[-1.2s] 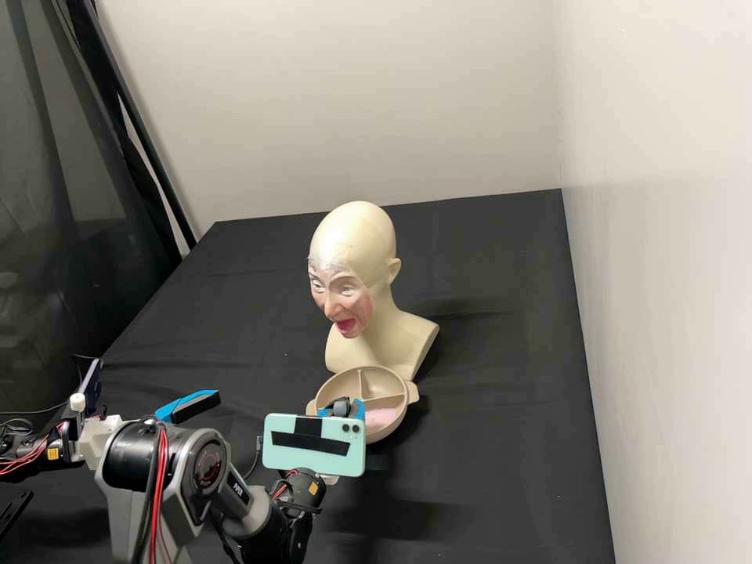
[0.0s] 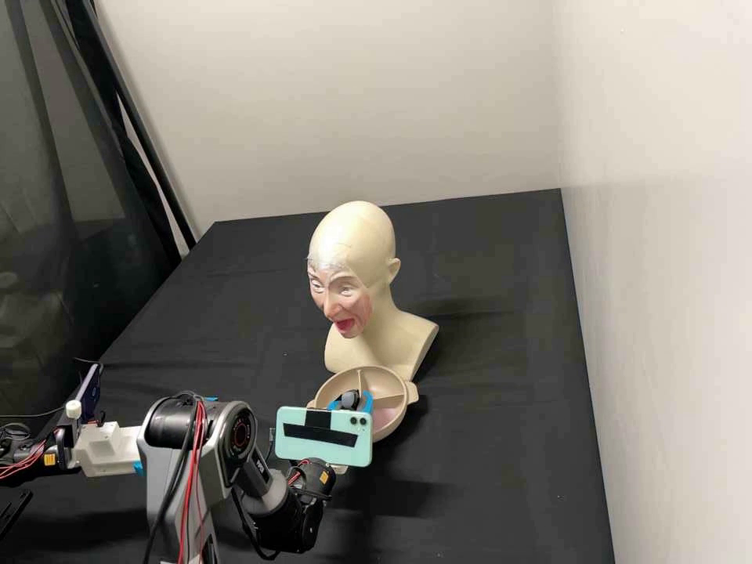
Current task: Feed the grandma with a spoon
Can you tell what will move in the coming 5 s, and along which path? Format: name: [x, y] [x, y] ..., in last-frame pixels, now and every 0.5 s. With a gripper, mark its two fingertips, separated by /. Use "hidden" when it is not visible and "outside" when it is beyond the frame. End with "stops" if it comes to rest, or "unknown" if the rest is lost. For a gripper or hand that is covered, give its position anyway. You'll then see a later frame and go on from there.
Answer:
spoon with gray handle: [350, 403] [352, 399] [356, 391] [348, 371] [333, 340] [333, 341] [332, 332] [332, 324] [330, 321] [327, 330] [324, 338]
right gripper: [344, 395]/[363, 394] [346, 391]/[365, 390] [349, 384]/[369, 383] [340, 363]/[362, 360] [326, 333]/[347, 331] [325, 334]/[347, 332] [325, 325]/[346, 323] [325, 316]/[345, 314] [323, 313]/[343, 311] [320, 321]/[341, 318] [317, 328]/[338, 325]

